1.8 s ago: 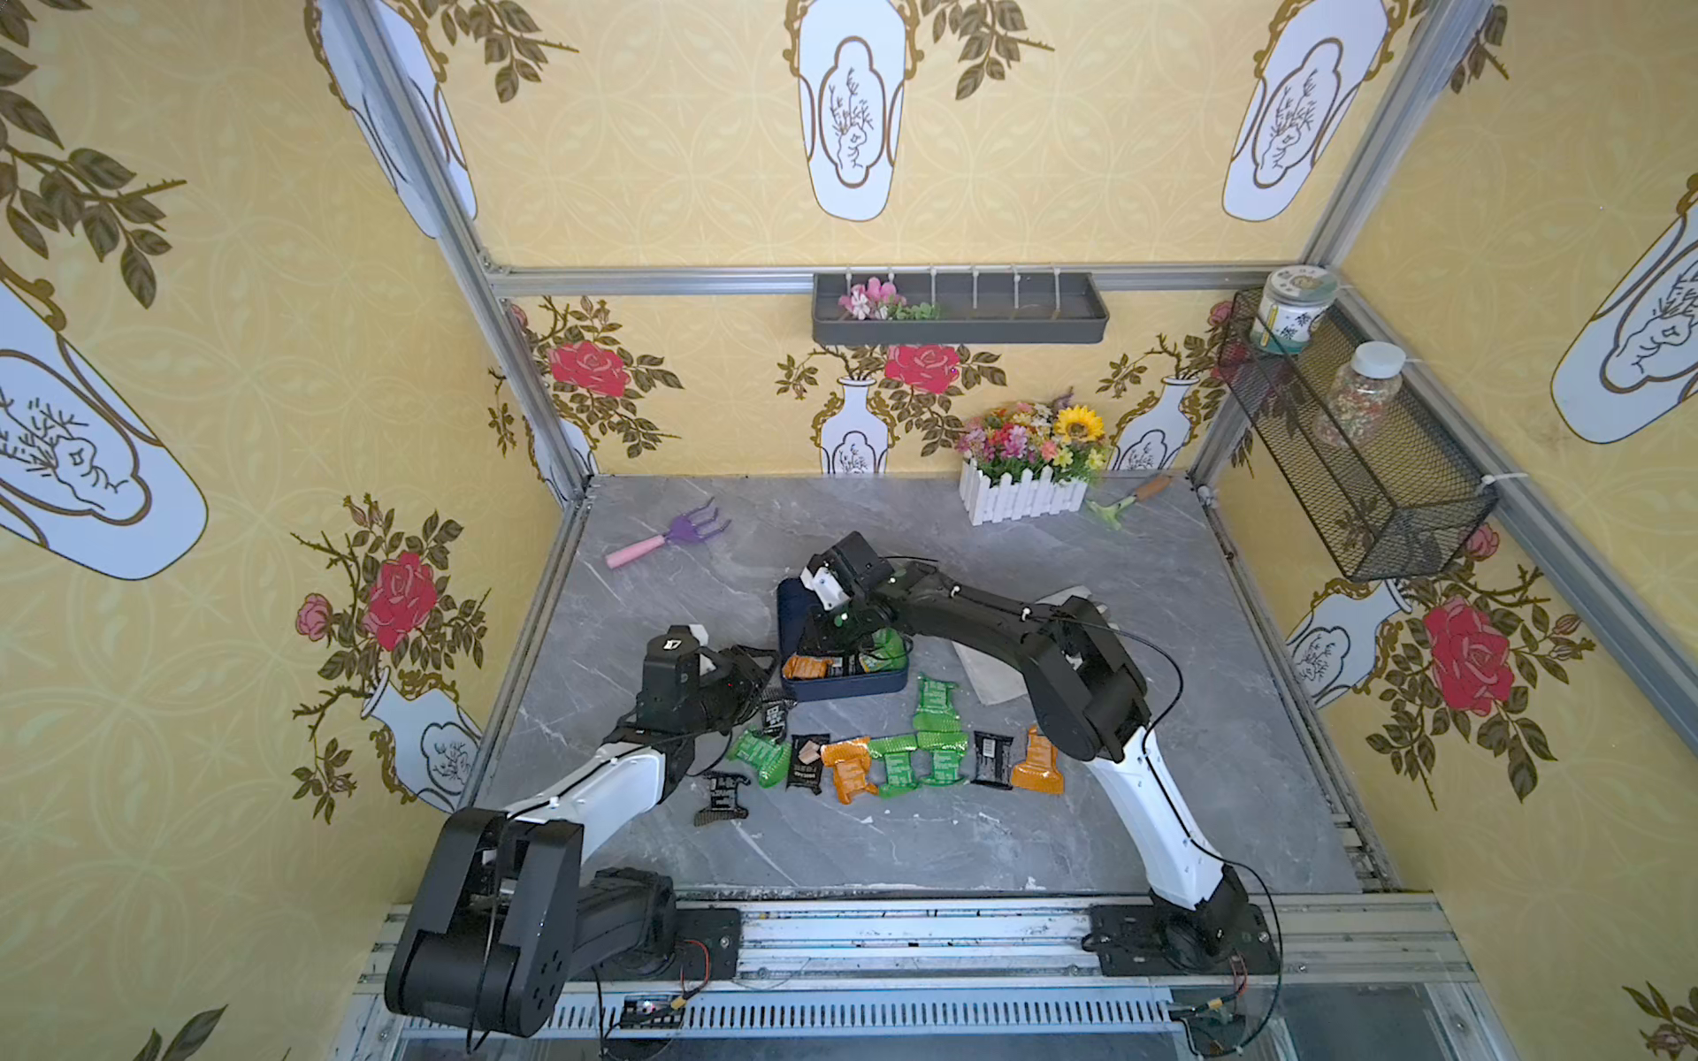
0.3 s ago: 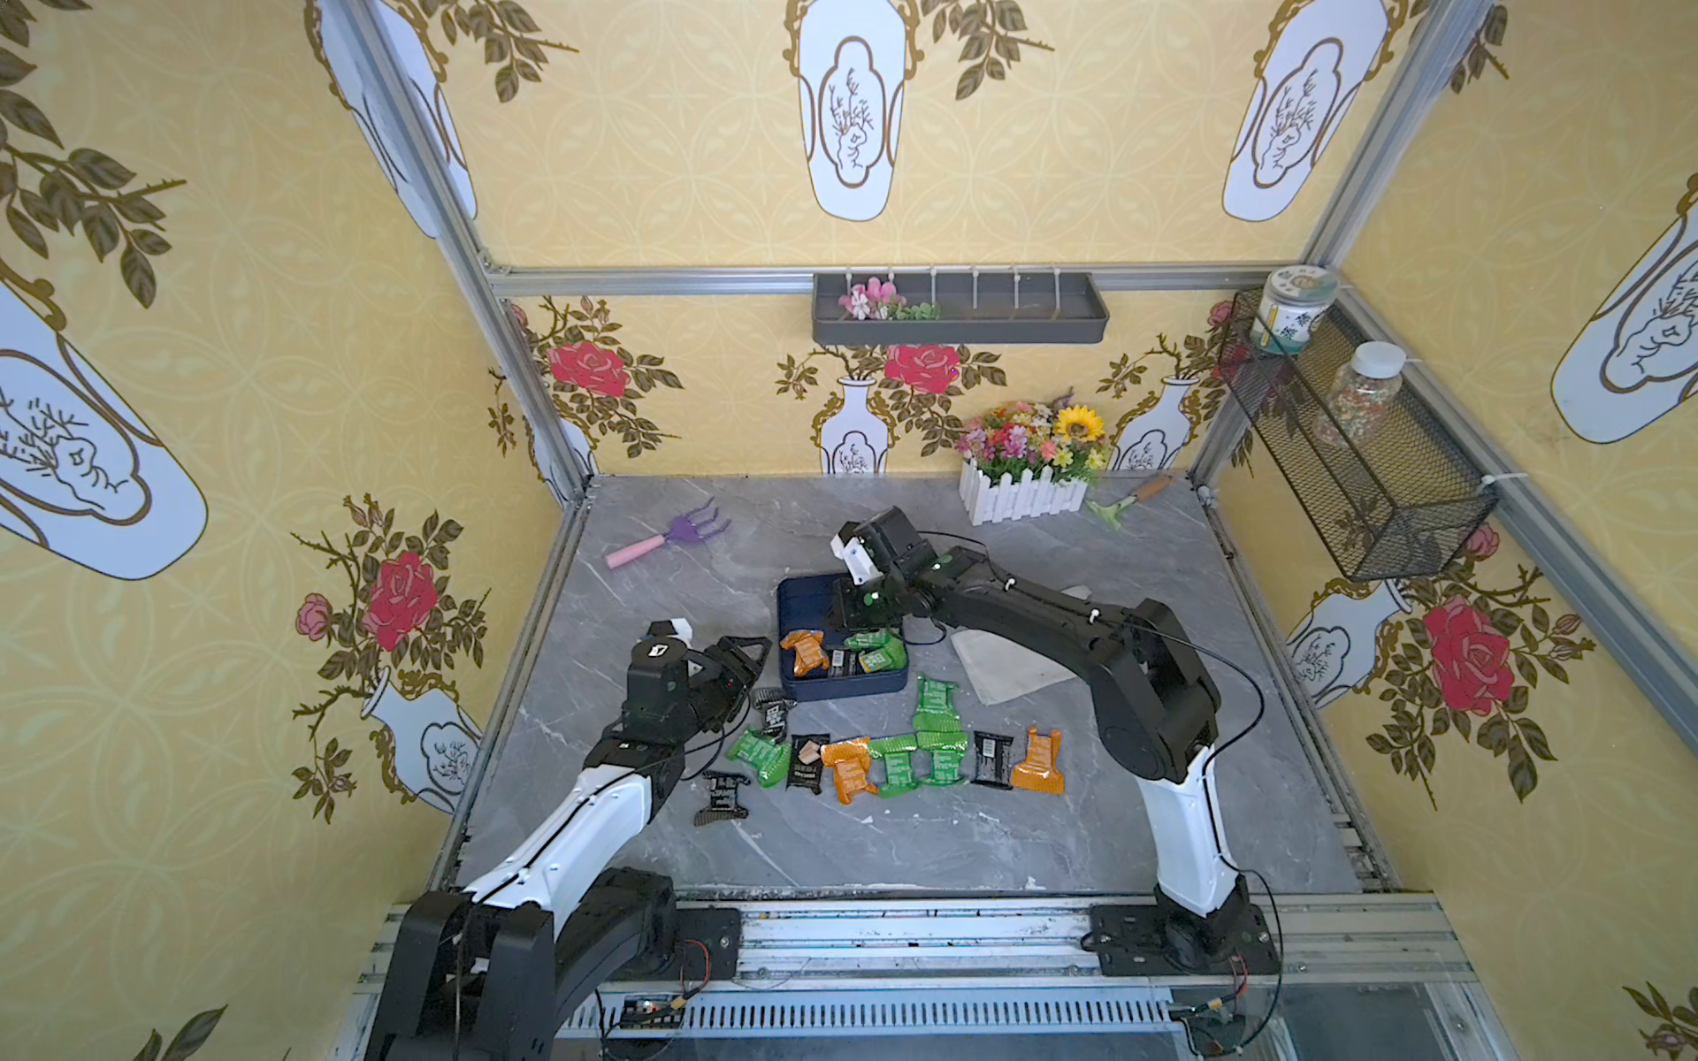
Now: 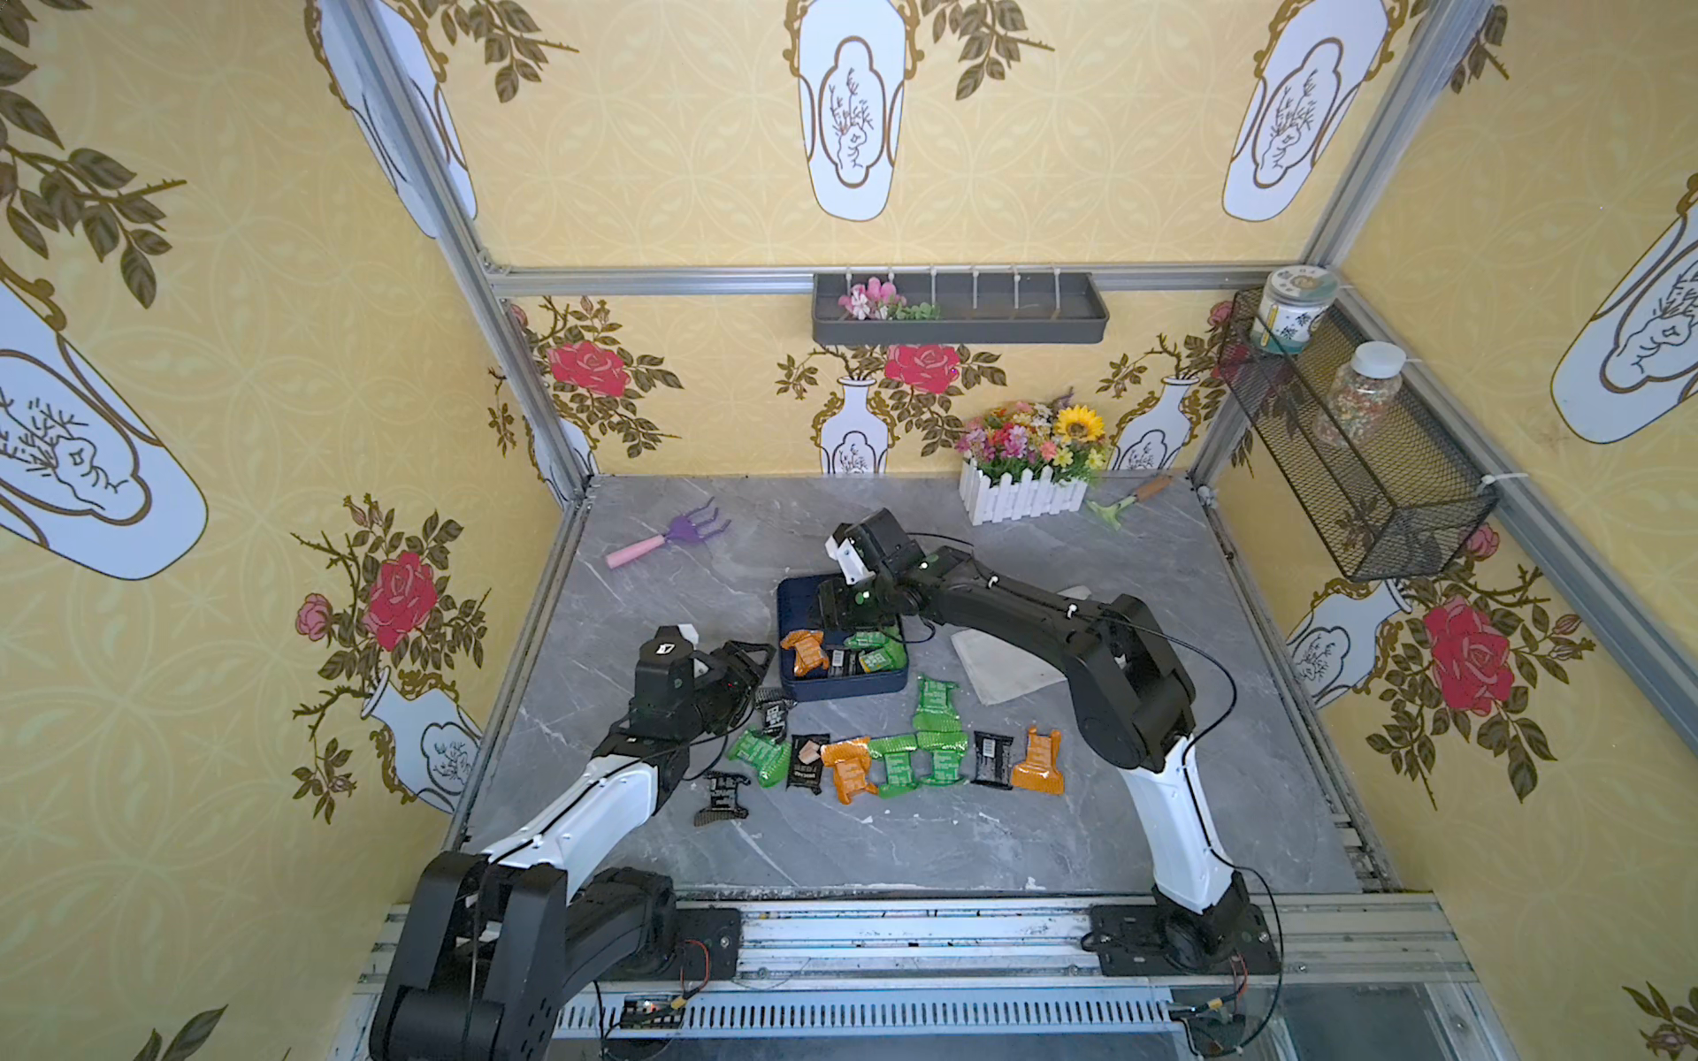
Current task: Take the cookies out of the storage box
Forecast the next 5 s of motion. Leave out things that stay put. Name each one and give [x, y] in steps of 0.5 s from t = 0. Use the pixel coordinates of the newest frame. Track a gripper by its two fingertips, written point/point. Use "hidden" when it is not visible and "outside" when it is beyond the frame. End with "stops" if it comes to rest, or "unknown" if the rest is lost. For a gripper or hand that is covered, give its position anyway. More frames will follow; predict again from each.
orange cookie packet: [807, 650] [804, 653] [804, 650] [803, 640] [812, 651] [811, 774] [797, 816] stops
left gripper: [772, 645]/[764, 676] [777, 650]/[767, 682] [780, 650]/[772, 682] [778, 643]/[768, 677] [770, 639]/[763, 670] [763, 648]/[755, 677] [760, 646]/[753, 676] [784, 621]/[782, 651] [819, 633]/[834, 645] [850, 646]/[878, 640] [854, 651]/[878, 646]
right gripper: [823, 626]/[844, 637] [804, 634]/[823, 647] [801, 637]/[817, 647] [810, 631]/[820, 642] [822, 636]/[830, 647] [816, 750]/[828, 761] [804, 771]/[826, 789] [838, 699]/[861, 724] [904, 669]/[921, 694] [961, 642]/[974, 668] [963, 642]/[976, 668]

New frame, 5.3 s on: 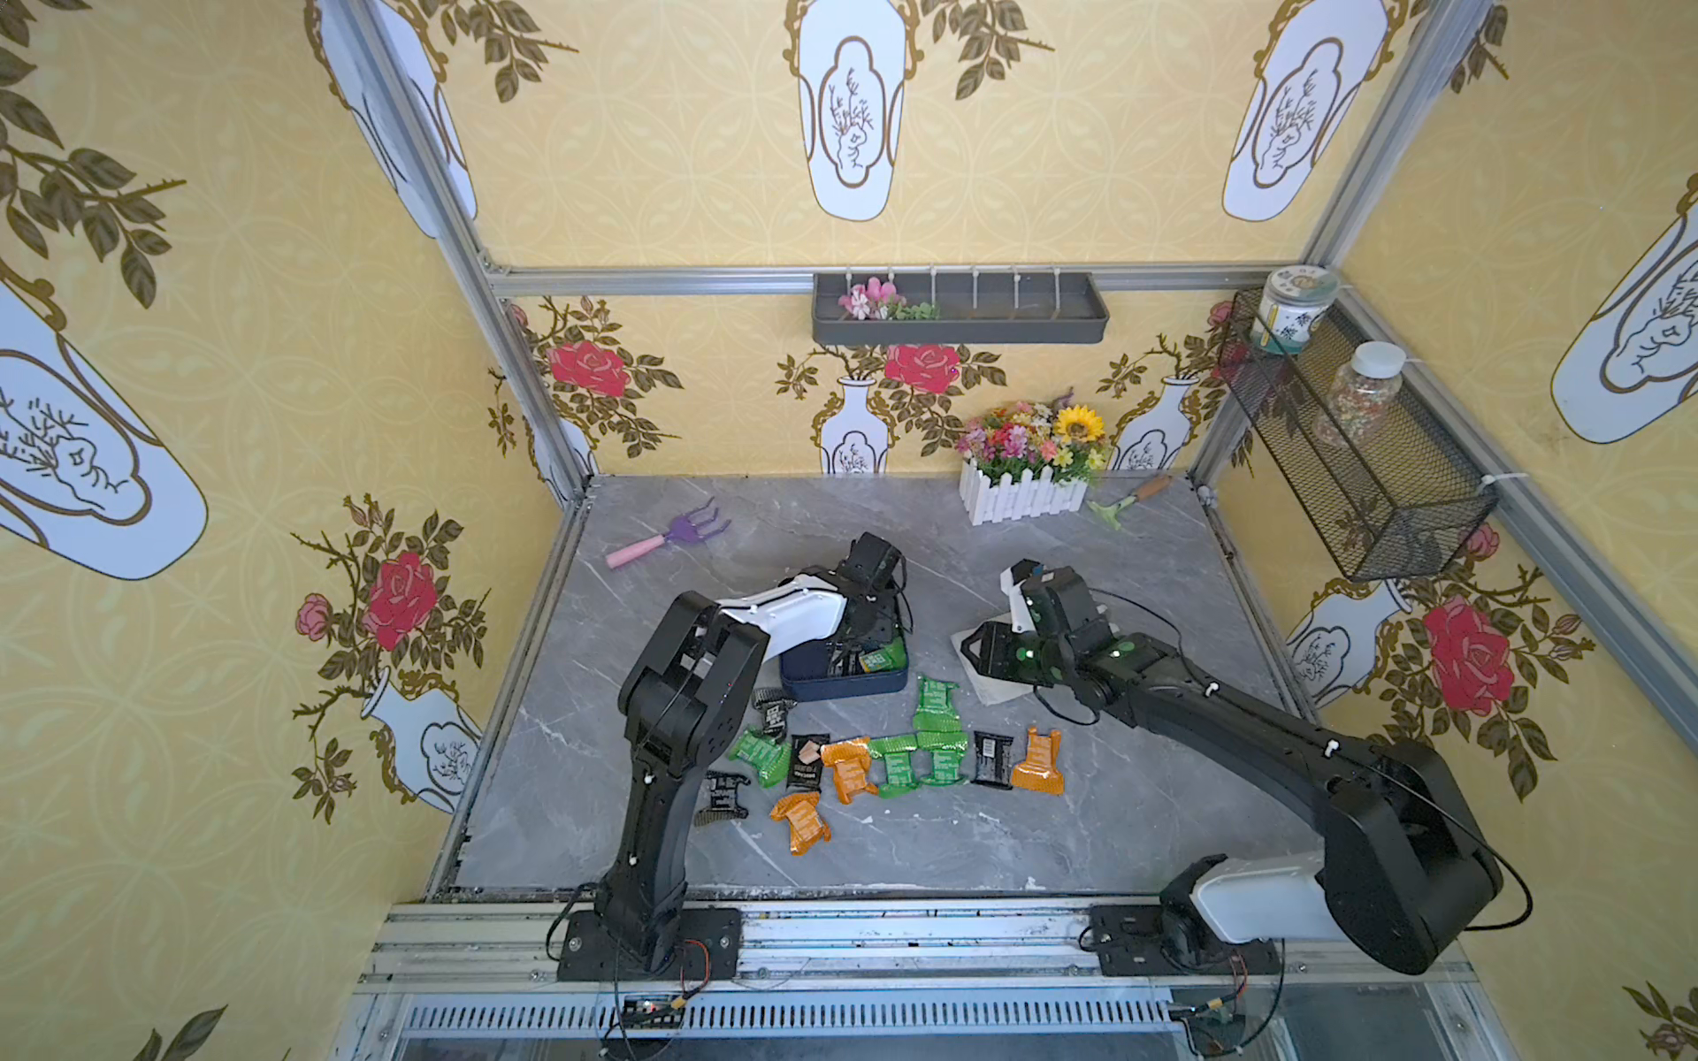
left gripper: [857, 653]/[878, 647] [852, 647]/[865, 645] [833, 639]/[846, 637] [751, 687]/[765, 685] [734, 710]/[751, 703] [743, 688]/[761, 672] [759, 668]/[772, 647] stops
right gripper: [963, 642]/[976, 668] [963, 642]/[976, 668] [963, 642]/[976, 668] [959, 642]/[972, 668] [954, 634]/[967, 661] [888, 608]/[901, 634] [846, 615]/[873, 621] [846, 613]/[870, 615] [849, 617]/[866, 618] [850, 669]/[866, 666] [856, 717]/[872, 711]

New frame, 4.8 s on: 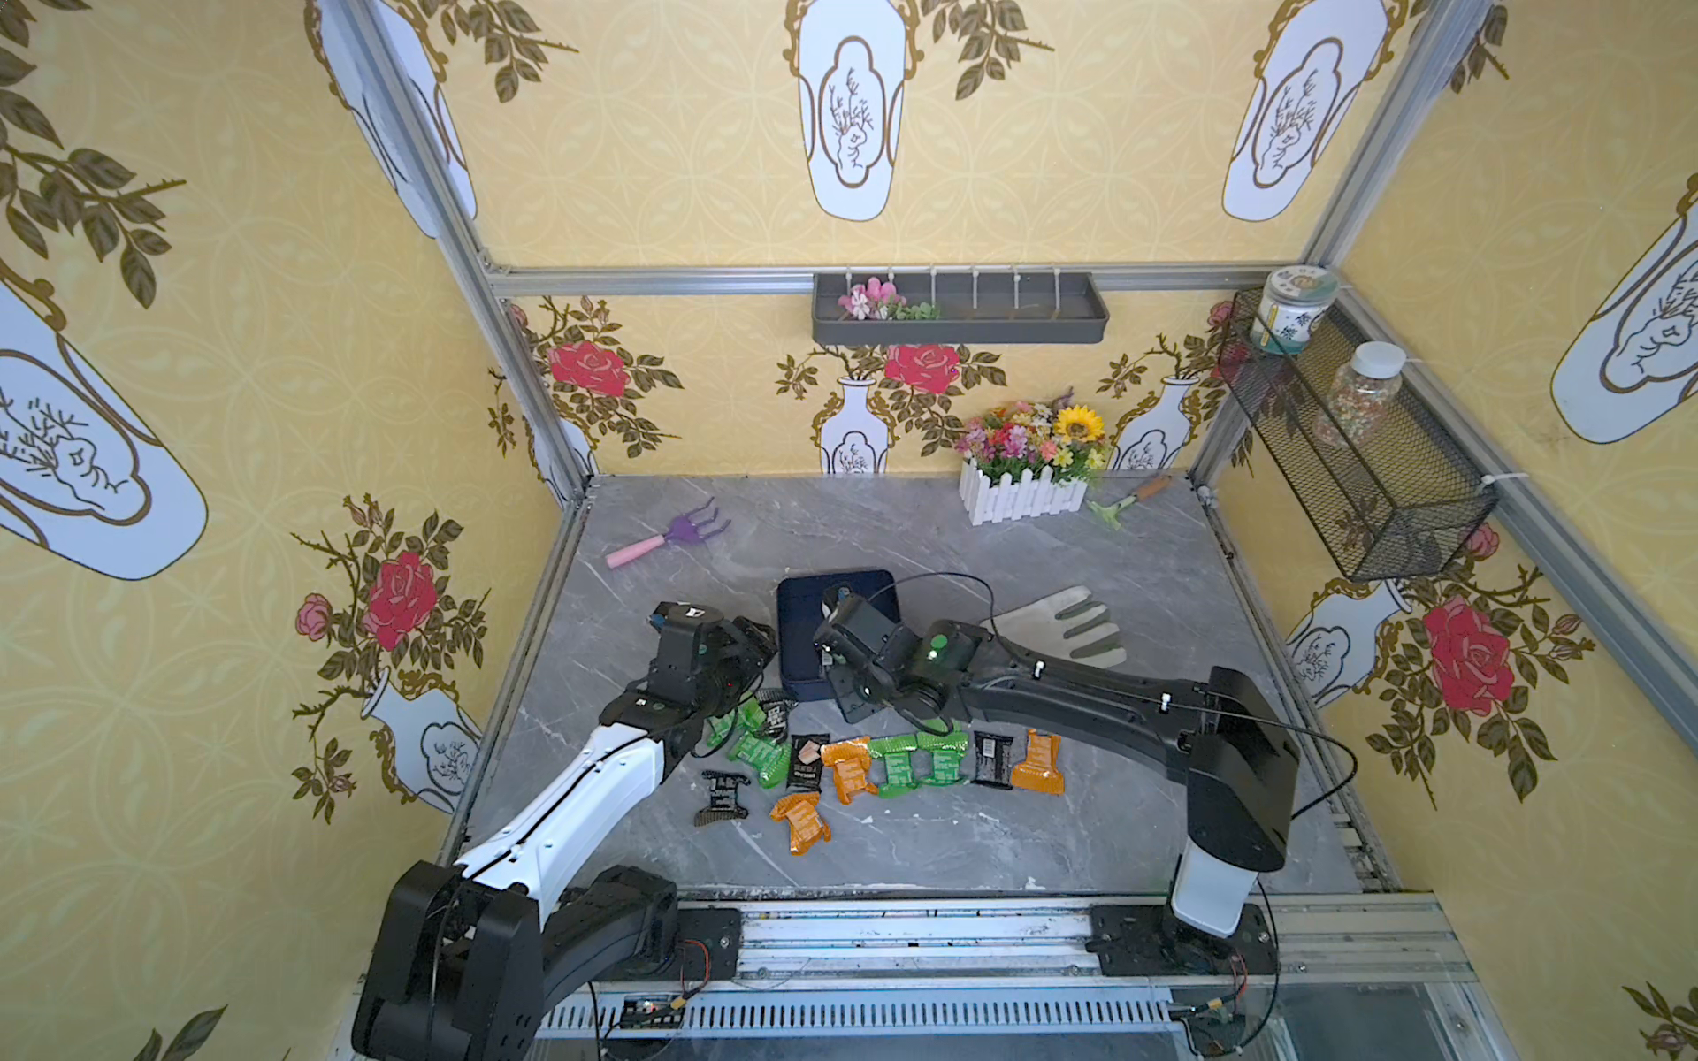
right gripper: [852, 711]/[868, 706] [865, 728]/[881, 721] [864, 720]/[888, 716] [847, 671]/[870, 678] [833, 647]/[853, 660] [825, 652]/[845, 664] [823, 649]/[843, 656] [831, 632]/[848, 631] [835, 633]/[851, 631] [837, 639]/[852, 638] [838, 645]/[854, 645]

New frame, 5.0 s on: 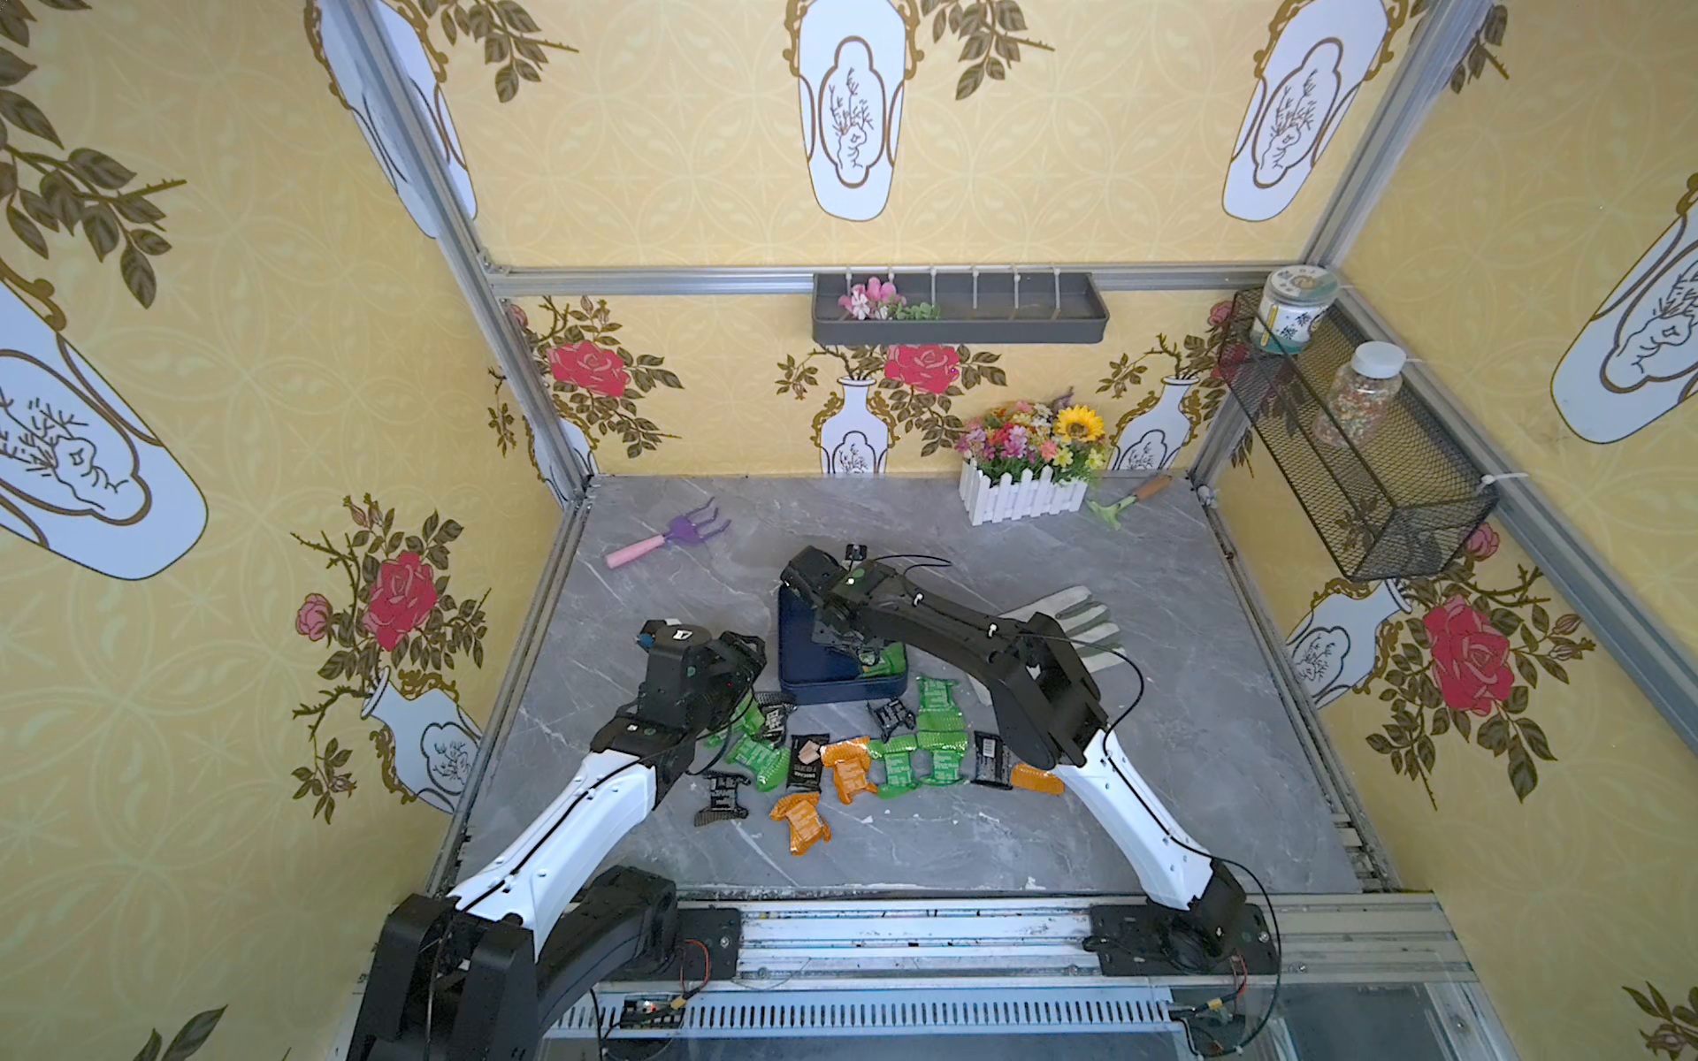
green cookie packet: [881, 660] [881, 660] [881, 660] [881, 660] [881, 660] [881, 660] [881, 660] [876, 662] [859, 662] [841, 660] [843, 660]
right gripper: [838, 645]/[854, 645] [838, 630]/[854, 630] [880, 631]/[897, 631] [919, 637]/[940, 638] [913, 625]/[942, 628] [892, 629]/[920, 632] [867, 645]/[895, 647] [856, 655]/[883, 658] [842, 653]/[870, 656] stops

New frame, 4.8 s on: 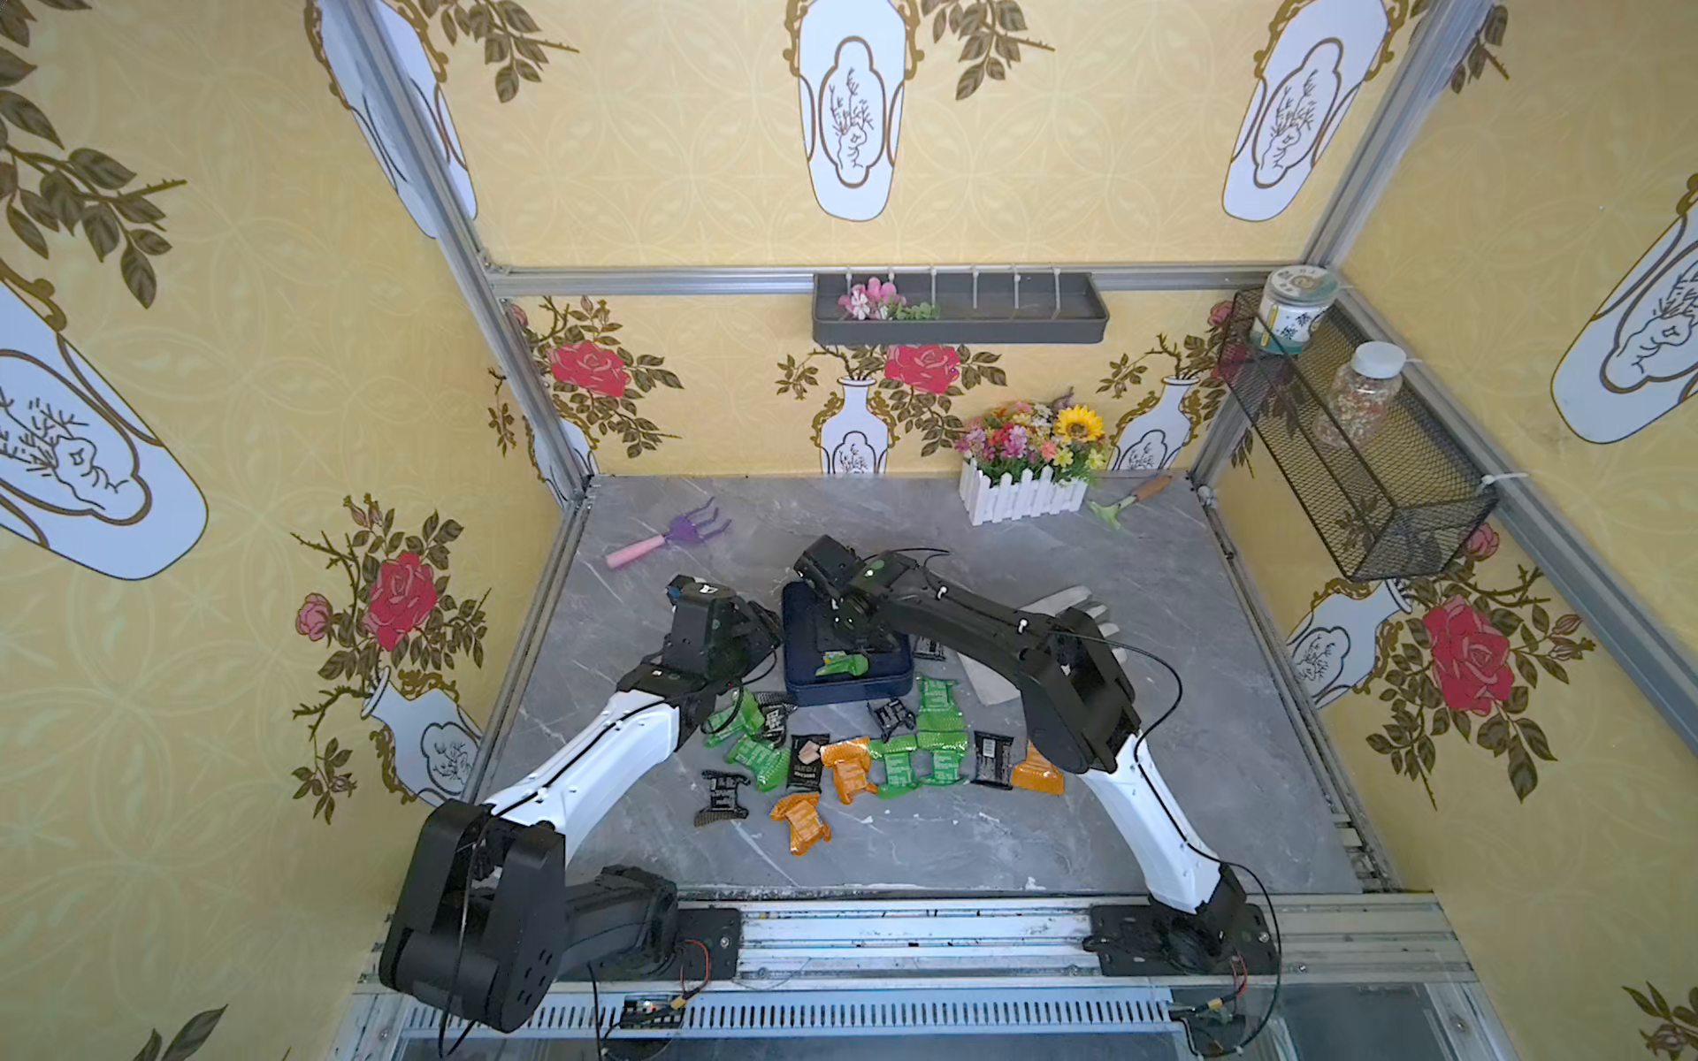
green cookie packet: [841, 660] [845, 660] [850, 642] [928, 671] [980, 709] stops
left gripper: [767, 645]/[780, 623] [767, 645]/[780, 623] [767, 645]/[780, 623] [769, 646]/[782, 625] [770, 650]/[783, 629] [775, 655]/[791, 637] [783, 647]/[801, 636] [785, 640]/[801, 630] [785, 634]/[801, 626] [784, 632]/[805, 628] [787, 627]/[814, 622]
right gripper: [830, 647]/[860, 650] [835, 653]/[855, 654] [839, 637]/[856, 637] [915, 664]/[931, 664] [962, 700]/[982, 700] [950, 697]/[987, 697] [952, 687]/[987, 692] [952, 682]/[987, 690] stops

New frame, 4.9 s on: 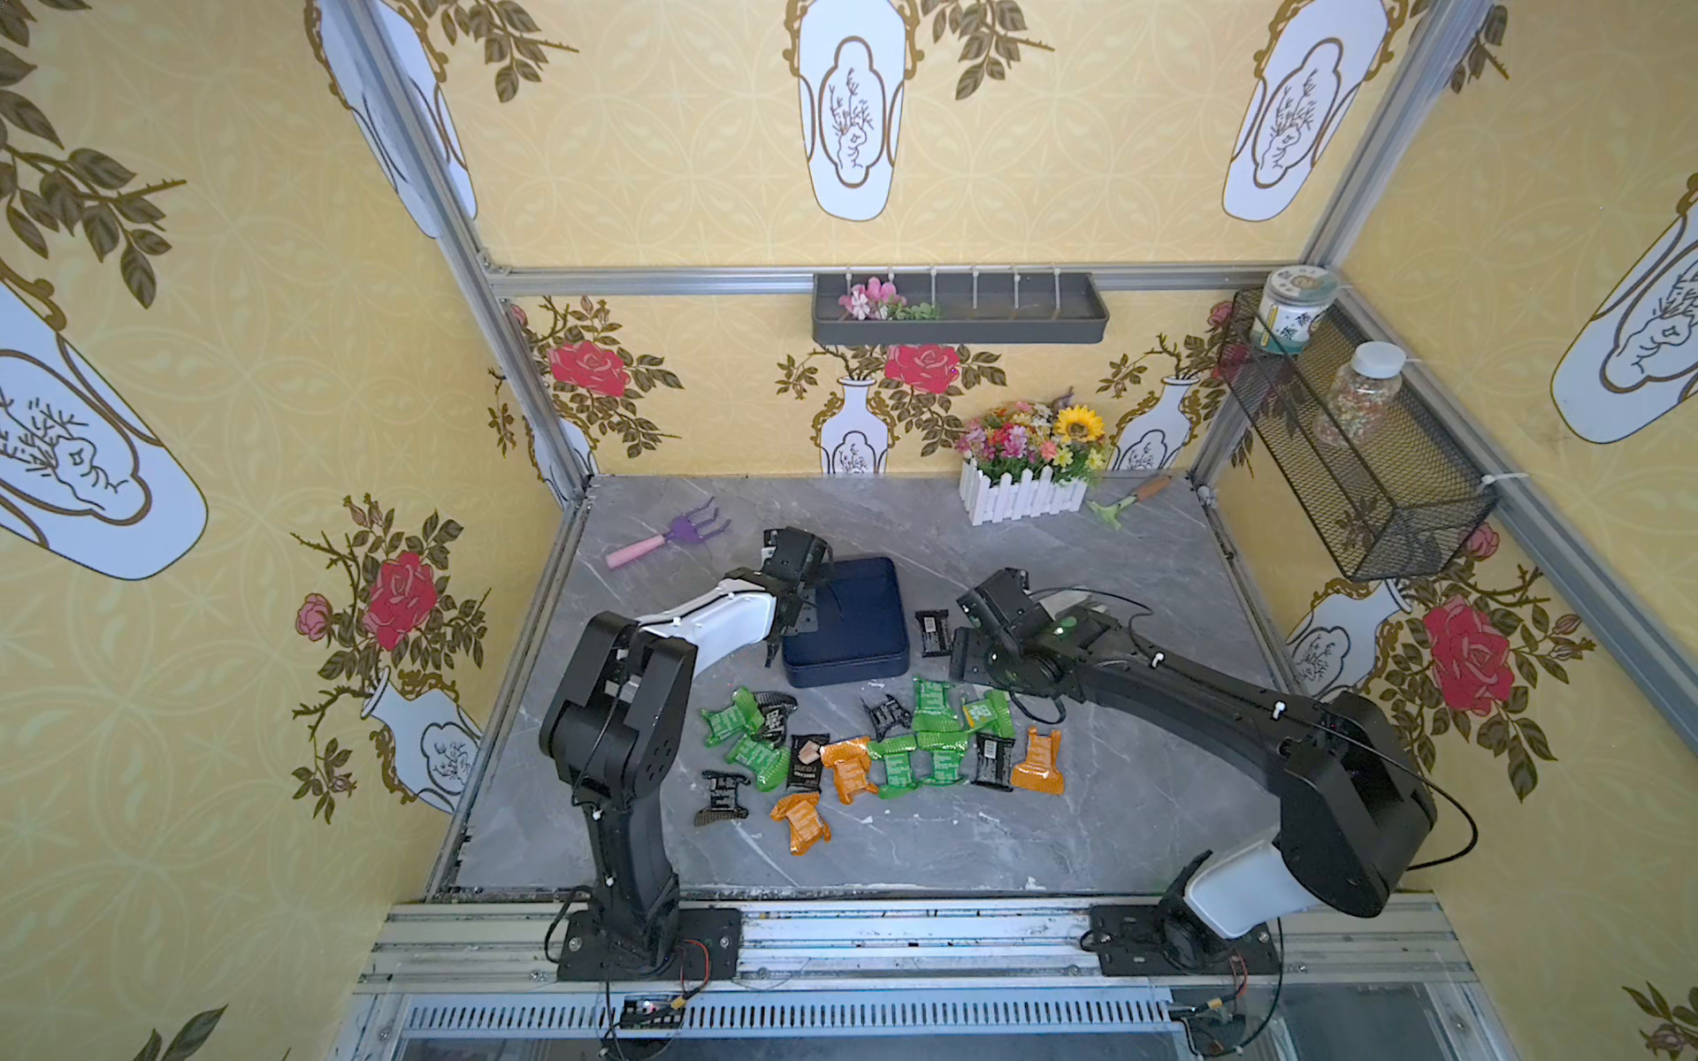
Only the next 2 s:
left gripper: [791, 629]/[817, 626] [774, 618]/[802, 605] [726, 605]/[765, 598] [599, 655]/[693, 637] [573, 686]/[685, 658]
right gripper: [955, 676]/[990, 684] [992, 668]/[1021, 680] [1043, 656]/[1067, 674] [1083, 645]/[1107, 671] [1093, 663]/[1113, 691]

